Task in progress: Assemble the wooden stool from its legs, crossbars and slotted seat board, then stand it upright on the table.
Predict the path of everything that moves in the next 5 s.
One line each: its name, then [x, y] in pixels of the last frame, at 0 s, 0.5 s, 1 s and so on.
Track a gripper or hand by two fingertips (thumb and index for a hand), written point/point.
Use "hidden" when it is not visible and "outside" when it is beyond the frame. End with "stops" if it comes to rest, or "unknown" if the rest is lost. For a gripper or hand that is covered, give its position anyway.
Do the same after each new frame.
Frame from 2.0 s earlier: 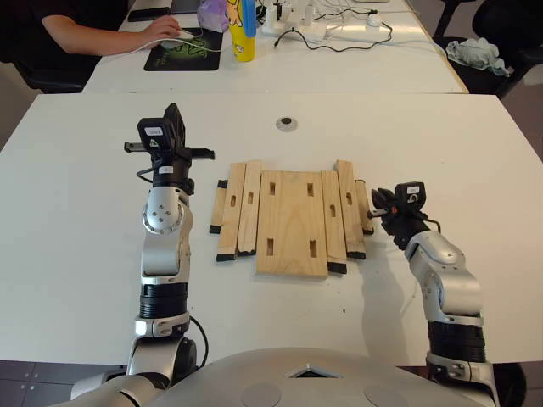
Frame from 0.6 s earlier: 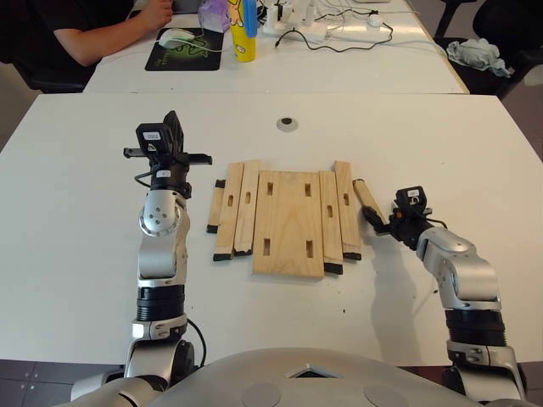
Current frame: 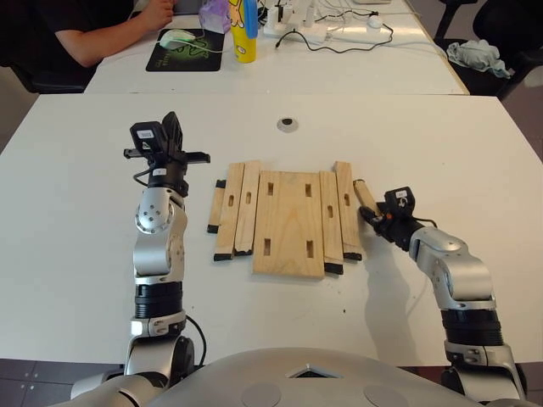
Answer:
short wooden crossbar: [369, 204] [389, 194] [320, 147] [300, 160] [294, 168] [288, 164] [260, 155] [234, 166] [225, 173] [228, 178] [230, 181]
left gripper: [170, 113]/[174, 112] [199, 116]/[214, 112] [266, 128]/[277, 123] [280, 139]/[291, 134] [282, 139]/[294, 136] [273, 133]/[281, 135] [234, 120]/[244, 121] [206, 137]/[214, 138] [197, 147]/[205, 147] [201, 152]/[209, 153] [208, 156]/[215, 156]
right gripper: [360, 208]/[377, 203] [384, 201]/[398, 197] [317, 159]/[332, 150] [298, 172]/[311, 162] [291, 178]/[305, 168] [293, 177]/[307, 166] [305, 174]/[318, 165] [313, 173]/[325, 166] [314, 173]/[327, 166] [312, 174]/[324, 167] [309, 175]/[321, 168]

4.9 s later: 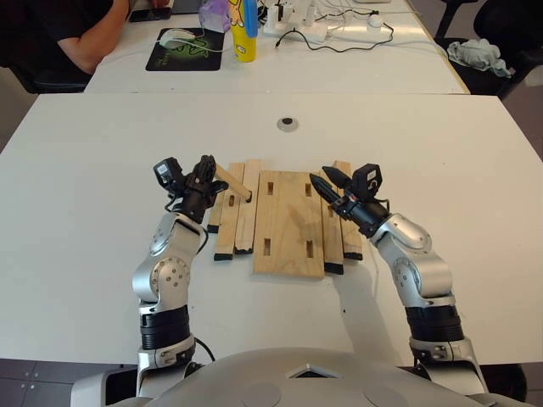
short wooden crossbar: [230, 181] hidden hidden hidden hidden [248, 175] [249, 176] stops
left gripper: [204, 156]/[212, 157] [221, 154]/[228, 155] [237, 151]/[244, 152] [244, 136]/[251, 136] [249, 117]/[256, 115] [254, 98]/[261, 95] [264, 108]/[271, 106] [254, 76]/[261, 73] [247, 48]/[254, 45] [252, 43]/[258, 40] [266, 86]/[272, 84]
right gripper: [310, 174]/[322, 167] [304, 179]/[317, 171] [299, 184]/[312, 176] [297, 184]/[309, 176] [295, 183]/[308, 175] [294, 181]/[306, 175] [292, 180]/[304, 173] [291, 178]/[303, 171] stops

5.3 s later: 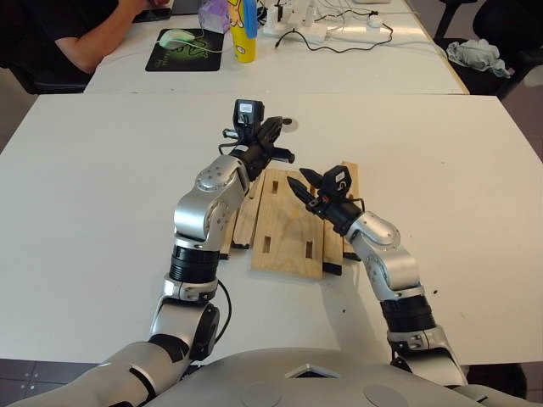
wooden leg with slot: [229, 211] [229, 211] [229, 211] [229, 211] [229, 211] [228, 209] [226, 207] [223, 206] [220, 206] [216, 206] [216, 206]
wooden leg with slot: [250, 202] [250, 202] [250, 202] [250, 202] [250, 202] [250, 202] [250, 202] [250, 202] [250, 202] [250, 195] [246, 173]
short wooden crossbar: [253, 177] [253, 176] [255, 176] [255, 176] [255, 176] [255, 176] [254, 176] [253, 176] [252, 176] [249, 166] [252, 132]
short wooden crossbar: hidden [216, 206] [216, 206] [216, 206] [216, 206] [215, 205] [212, 203] [209, 203] [207, 202] [205, 202] hidden
left gripper: [276, 119]/[282, 117] [240, 74]/[251, 77] [232, 184]/[254, 191] [237, 205]/[260, 211] [236, 211]/[258, 217] [235, 213]/[256, 219] [235, 215]/[255, 221] [236, 218]/[254, 224] [237, 221]/[254, 227] [233, 212]/[248, 217] [231, 182]/[249, 186]
right gripper: [287, 176]/[300, 168] [293, 177]/[305, 170] [308, 172]/[321, 167] [307, 173]/[320, 168] [306, 174]/[320, 169] [305, 175]/[319, 170] [305, 176]/[318, 171] [305, 176]/[318, 172] [305, 177]/[318, 173] [305, 177]/[318, 173] [309, 173]/[322, 168]

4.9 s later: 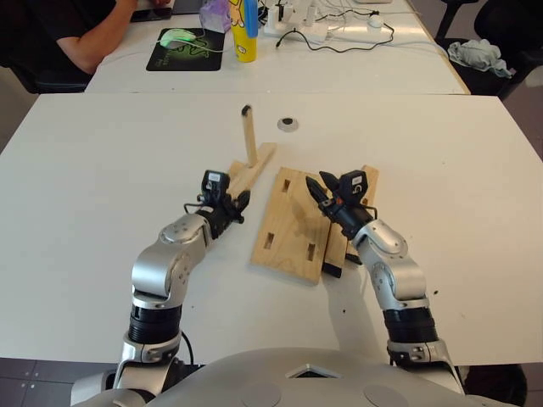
wooden leg with slot: [247, 176] [243, 159] [246, 166] [254, 183] [256, 188] [256, 188] [256, 187] [264, 181] [283, 171] [302, 160] [316, 161]
short wooden crossbar: [249, 136] [263, 119] [260, 127] [256, 152] [255, 163] [257, 161] [256, 159] [259, 152] [265, 135] [271, 119] [278, 116]
left gripper: [231, 187]/[249, 191] [231, 164]/[247, 166] [229, 172]/[247, 176] [231, 199]/[249, 205] [233, 207]/[249, 213] [234, 205]/[249, 210] [235, 203]/[250, 208] [239, 199]/[255, 204] [248, 192]/[264, 200] [257, 186]/[273, 197] [263, 187]/[280, 200]
right gripper: [306, 176]/[319, 171] [317, 160]/[335, 156] [304, 166]/[327, 164] [301, 169]/[326, 169] [299, 170]/[325, 170] [298, 170]/[324, 170] [297, 170]/[322, 170] [301, 167]/[322, 168] [314, 157]/[324, 163] [327, 148]/[325, 158] [336, 141]/[325, 156]

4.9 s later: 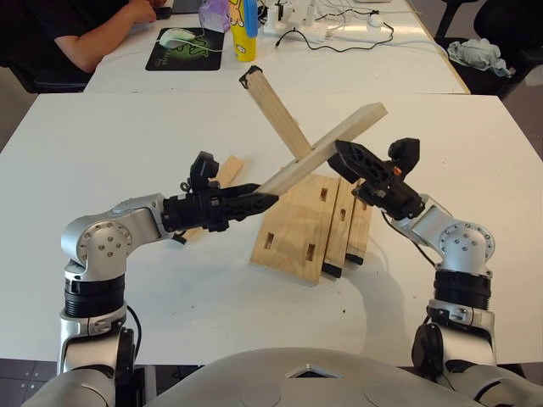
slotted wooden seat board: [296, 224] [296, 224] [296, 224] [296, 224] [296, 224] [296, 224] [297, 223] [300, 222] [298, 209] [298, 203] [298, 203]
wooden leg with slot: [314, 159] [323, 170] [322, 173] [316, 176] [347, 172] [387, 167] [404, 163] [389, 160] [385, 161] [392, 158] [391, 164]
short wooden crossbar: [277, 114] [286, 125] [286, 128] [284, 135] [314, 133] [351, 128] [369, 123] [356, 120] [353, 120] [360, 119] [351, 136]
left gripper: [262, 185]/[279, 198] [268, 195]/[285, 209] [267, 197]/[284, 210] [257, 176]/[269, 185] [268, 192]/[275, 208] [283, 217]/[287, 243] [300, 239]/[300, 270] [322, 256]/[315, 286] [320, 223]/[323, 255] [295, 216]/[301, 240] [279, 224]/[283, 235]
right gripper: [336, 141]/[327, 157] [336, 142]/[320, 152] [334, 144]/[324, 148] [325, 153]/[328, 157] [356, 150]/[358, 153] [398, 144]/[395, 146] [416, 140]/[411, 142] [401, 137]/[395, 140] [398, 139]/[392, 141] [404, 137]/[399, 137] [396, 147]/[394, 142]

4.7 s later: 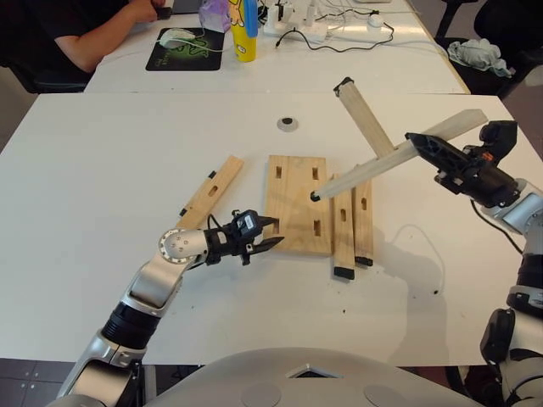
slotted wooden seat board: [298, 203] [298, 203] [297, 203] [295, 203] [294, 204] [293, 206] [290, 208] [288, 208] [286, 205] [288, 202] [292, 203]
wooden leg with slot: [398, 156] [387, 169] [375, 180] [363, 189] [353, 187] [348, 189] [344, 199] [338, 201] [332, 197] [330, 196] [332, 201]
short wooden crossbar: [365, 118] [342, 149] [324, 172] [309, 190] [301, 188] [296, 190] [292, 198] [288, 200] [282, 198] stops
left gripper: [279, 220]/[284, 237] [279, 227]/[282, 233] [278, 229]/[280, 232] [277, 230]/[278, 232] [277, 232]/[279, 235] [279, 233]/[280, 236] [278, 235]/[279, 238] [277, 235]/[279, 238] [276, 235]/[277, 237] [276, 232]/[278, 235] [276, 229]/[278, 232]
right gripper: [410, 135]/[406, 135] [387, 155]/[386, 147] [368, 175]/[368, 160] [350, 196]/[351, 174] [338, 190]/[341, 170] [331, 193]/[335, 173] [326, 206]/[330, 185] [320, 211]/[323, 189] [312, 208]/[316, 187] [309, 221]/[314, 200] [335, 226]/[340, 207]
human hand on the left: [151, 4]/[156, 12] [150, 4]/[155, 12] [149, 6]/[155, 13] [148, 8]/[154, 16] [150, 16]/[157, 24] [146, 17]/[152, 24] [143, 17]/[150, 24] [146, 20]/[153, 27] [150, 23]/[157, 32] [150, 20]/[156, 28] [149, 14]/[155, 22]
human hand on the right: [154, 6]/[160, 6] [153, 7]/[160, 6] [152, 8]/[159, 7] [151, 10]/[158, 9] [154, 16]/[161, 16] [154, 19]/[161, 19] [155, 22]/[162, 22] [155, 22]/[162, 22] [155, 22]/[162, 23] [156, 20]/[163, 20] [156, 14]/[163, 14]

